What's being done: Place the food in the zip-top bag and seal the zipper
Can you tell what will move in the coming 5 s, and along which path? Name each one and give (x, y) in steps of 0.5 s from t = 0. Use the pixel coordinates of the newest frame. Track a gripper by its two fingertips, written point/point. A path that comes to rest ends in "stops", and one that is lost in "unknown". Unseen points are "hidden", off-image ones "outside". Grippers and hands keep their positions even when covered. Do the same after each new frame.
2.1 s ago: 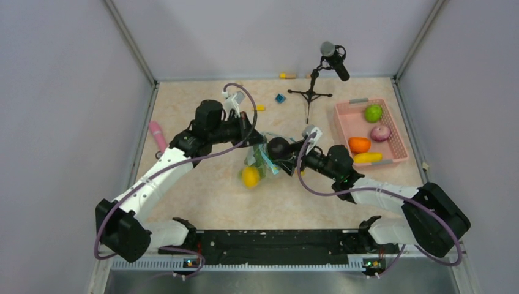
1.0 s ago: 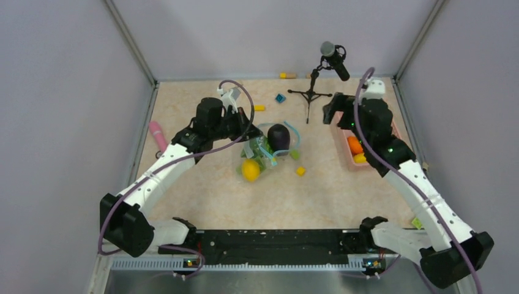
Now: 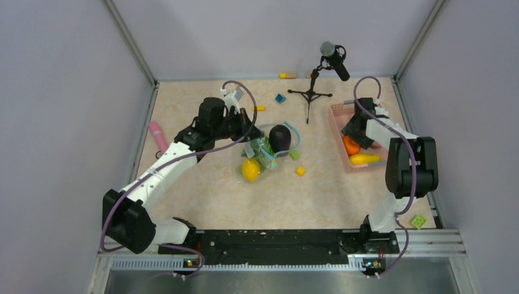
clear zip-top bag with blue zipper: (269, 151) (269, 151) (266, 154) (262, 157) (261, 156) (263, 155) (264, 154) (264, 154) (264, 154) (262, 157) (250, 156)
dark purple eggplant: (280, 139) (280, 139) (279, 141) (278, 142) (277, 142) (279, 142) (280, 143) (281, 144) (281, 145) (278, 148) (266, 149)
orange fruit: (352, 145) (331, 134) (300, 138) (276, 149) (283, 161) (279, 182) (276, 188) (279, 188) (279, 180) (273, 156) (268, 152)
yellow lemon: (251, 170) (251, 170) (249, 172) (245, 175) (244, 174) (246, 173) (247, 172) (247, 172) (247, 173) (247, 174) (236, 166)
green leafy vegetable: (257, 154) (257, 154) (255, 157) (251, 162) (250, 161) (251, 158) (253, 157) (253, 157) (253, 157) (251, 161) (240, 159)
robot's right gripper: (348, 137)/(361, 145) (349, 118)/(363, 127) (271, 132)/(283, 129) (262, 133)/(279, 134) (260, 135)/(279, 136) (258, 133)/(274, 133) (276, 161)/(295, 152) (268, 193)/(287, 181) (273, 187)/(283, 182) (272, 152)/(287, 147) (253, 152)/(267, 147)

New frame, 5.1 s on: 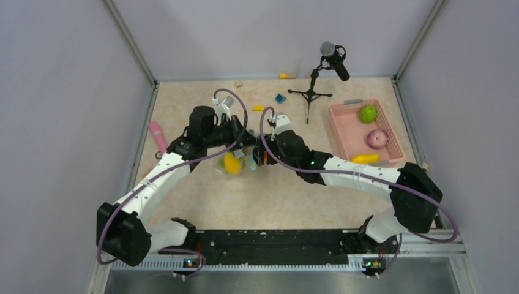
clear zip-top bag with blue zipper: (246, 155) (255, 150) (251, 153) (251, 159) (259, 157) (268, 155) (269, 157) (269, 157) (268, 157) (270, 147) (268, 139)
dark purple eggplant: (262, 149) (270, 145) (262, 143) (263, 146) (275, 147) (284, 147) (288, 150) (288, 151) (286, 153) (281, 144) (274, 137)
orange fruit: (267, 153) (268, 137) (264, 138) (269, 146) (275, 145) (280, 144) (277, 146) (277, 146) (276, 147) (268, 141) (258, 136)
yellow lemon: (232, 163) (245, 169) (244, 175) (241, 177) (248, 174) (260, 175) (255, 175) (255, 175) (254, 175) (265, 168) (272, 160)
green leafy vegetable: (236, 158) (243, 161) (239, 166) (239, 166) (247, 163) (258, 162) (255, 163) (255, 163) (254, 163) (269, 158) (274, 151)
robot's left gripper: (260, 142)/(260, 142) (264, 144)/(264, 144) (260, 142)/(260, 142) (260, 144)/(260, 144) (263, 139)/(263, 139) (266, 134)/(266, 134) (268, 137)/(268, 137) (268, 137)/(268, 137) (268, 138)/(268, 138) (262, 135)/(262, 135) (242, 135)/(242, 135)
robot's right gripper: (253, 152)/(268, 147) (262, 136)/(274, 139) (250, 140)/(264, 138) (252, 147)/(271, 140) (257, 140)/(278, 134) (263, 135)/(285, 129) (277, 125)/(300, 122) (305, 149)/(319, 152) (303, 150)/(305, 150) (297, 138)/(298, 138) (277, 125)/(277, 125)

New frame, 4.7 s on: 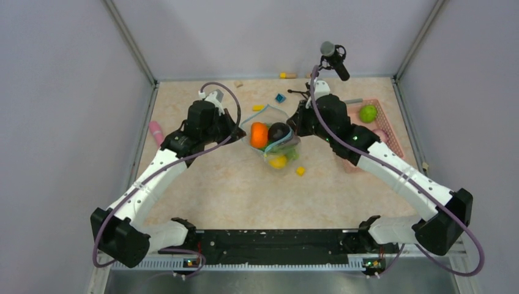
clear zip-top bag with blue zipper: (272, 138) (264, 140) (260, 130) (262, 134) (264, 137) (266, 141) stops
dark purple eggplant: (278, 133) (271, 140) (266, 138) (267, 143) (268, 148) (268, 152) stops
orange fruit: (259, 135) (257, 137) (250, 124) (259, 129) (269, 134) (279, 139) (280, 140) stops
green lime: (368, 114) (368, 114) (368, 114) (368, 114) (368, 114) (368, 114) (367, 114) (365, 114) (344, 106) (314, 109) (277, 130)
yellow lemon: (277, 161) (267, 158) (262, 154) (256, 155) (250, 156) (244, 157) (245, 157) stops
green leafy vegetable: (283, 152) (265, 149) (264, 139) (260, 140) (256, 140) (252, 141) (252, 142) stops
robot's left gripper: (244, 133)/(244, 133) (250, 136)/(250, 136) (237, 123)/(237, 123) (231, 118)/(231, 118) (248, 120)/(248, 120) (257, 119)/(257, 119) (260, 120)/(260, 120) (261, 120)/(261, 120) (262, 120)/(262, 120) (263, 121)/(263, 121) (265, 126)/(265, 126)
robot's right gripper: (288, 121)/(288, 121) (272, 127)/(272, 127) (273, 111)/(273, 111) (290, 117)/(290, 117) (287, 121)/(298, 119) (349, 108)/(372, 115) (354, 117)/(375, 122) (358, 115)/(373, 117) (363, 113)/(376, 115) (293, 121)/(302, 116) (270, 144)/(277, 140)

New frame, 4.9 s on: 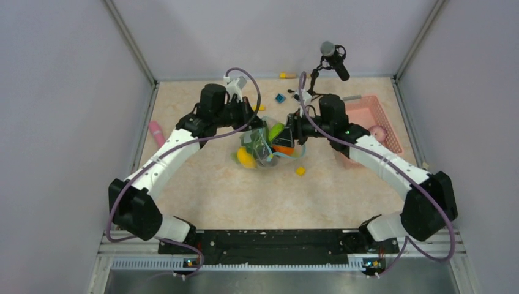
orange fruit: (283, 146) (282, 136) (278, 134) (280, 136) (280, 138) (280, 139) (272, 131) (263, 124) (263, 123) (270, 126) (272, 128)
green lime: (277, 132) (277, 124) (275, 125) (273, 130) (269, 134) (267, 138) (264, 137) stops
yellow lemon: (246, 158) (255, 162) (255, 167) (254, 167) (251, 166) (249, 165) (252, 166) (254, 166) stops
robot's left gripper: (265, 124)/(265, 124) (268, 129)/(268, 129) (263, 126)/(263, 126) (259, 127)/(259, 127) (257, 123)/(257, 123) (256, 123)/(256, 123) (248, 126)/(249, 126) (258, 124)/(258, 124) stops
robot's right gripper: (272, 142)/(279, 137) (265, 126)/(276, 125) (257, 122)/(276, 117) (258, 130)/(275, 122) (284, 124)/(304, 119) (293, 135)/(293, 135) (269, 117)/(269, 117) (258, 124)/(258, 124) (278, 122)/(281, 122) (314, 104)/(338, 104) (365, 125)/(387, 134)

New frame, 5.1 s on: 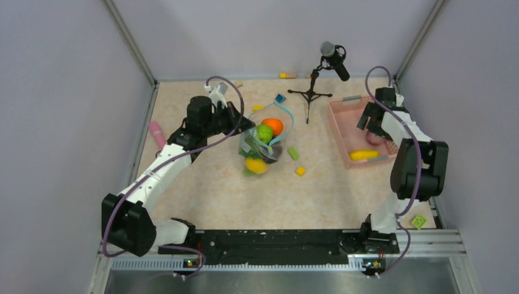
dark purple eggplant: (272, 152) (272, 152) (272, 152) (272, 153) (273, 153) (273, 153) (272, 154) (271, 156) (273, 152) (274, 148) (279, 145)
orange fruit: (272, 128) (273, 128) (274, 129) (275, 129) (274, 130) (274, 130) (275, 130) (274, 132) (268, 129) (262, 127) (255, 133)
green lime: (264, 133) (265, 133) (266, 134) (267, 134) (267, 134) (267, 135) (266, 135) (264, 137) (260, 139) (255, 141) (258, 151)
red onion: (376, 135) (343, 129) (310, 122) (277, 116) (281, 126) (285, 136) (284, 136) (284, 140) (275, 139) (265, 137) (270, 144)
yellow lemon: (256, 166) (257, 166) (257, 166) (257, 166) (257, 166) (258, 166) (257, 166) (252, 166) (261, 161) (271, 155) hidden
robot's left gripper: (254, 124)/(254, 124) (254, 124)/(254, 124) (256, 125)/(256, 125) (257, 126)/(257, 126) (257, 126)/(257, 126) (256, 125)/(256, 125) (256, 125)/(256, 125) (255, 125)/(255, 125) (258, 127)/(258, 127) (235, 120)/(252, 119) (235, 117)/(253, 119)
robot's right gripper: (365, 130)/(387, 138) (368, 128)/(382, 135) (338, 100)/(354, 104) (267, 118)/(282, 112) (263, 120)/(283, 112) (275, 114)/(298, 107) (291, 124)/(303, 123) (292, 128)/(299, 128) (284, 123)/(284, 123) (270, 117)/(270, 117) (262, 117)/(262, 117)

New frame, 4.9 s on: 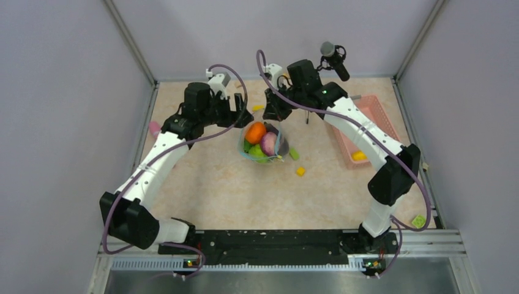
clear zip-top bag with blue zipper: (264, 140) (265, 140) (263, 137) (261, 134) (259, 137) (256, 138) (252, 140) stops
dark purple eggplant: (279, 145) (279, 143) (276, 136) (272, 135) (267, 138) (264, 140) (260, 143) stops
green lime: (258, 151) (260, 151) (265, 146) (264, 143) (258, 150) (253, 152) (248, 153) stops
red onion: (270, 144) (271, 141) (271, 128) (273, 129) (272, 145) (268, 149) (262, 153) stops
green leafy vegetable: (255, 150) (255, 151) (253, 147) (253, 146) (251, 150) (248, 151) stops
robot's left gripper: (234, 116)/(253, 117) (244, 119)/(244, 119) (234, 115)/(234, 115) (240, 114)/(240, 114) (242, 113)/(242, 113) stops
robot's right gripper: (263, 117)/(263, 117) (260, 119)/(261, 119) (283, 128)/(286, 126) (282, 103)/(282, 103) (273, 118)/(284, 109) (320, 111)/(344, 109) (356, 131)/(376, 144) (356, 138)/(373, 152) (351, 132)/(370, 142) (350, 144)/(362, 149) (359, 139)/(360, 140)

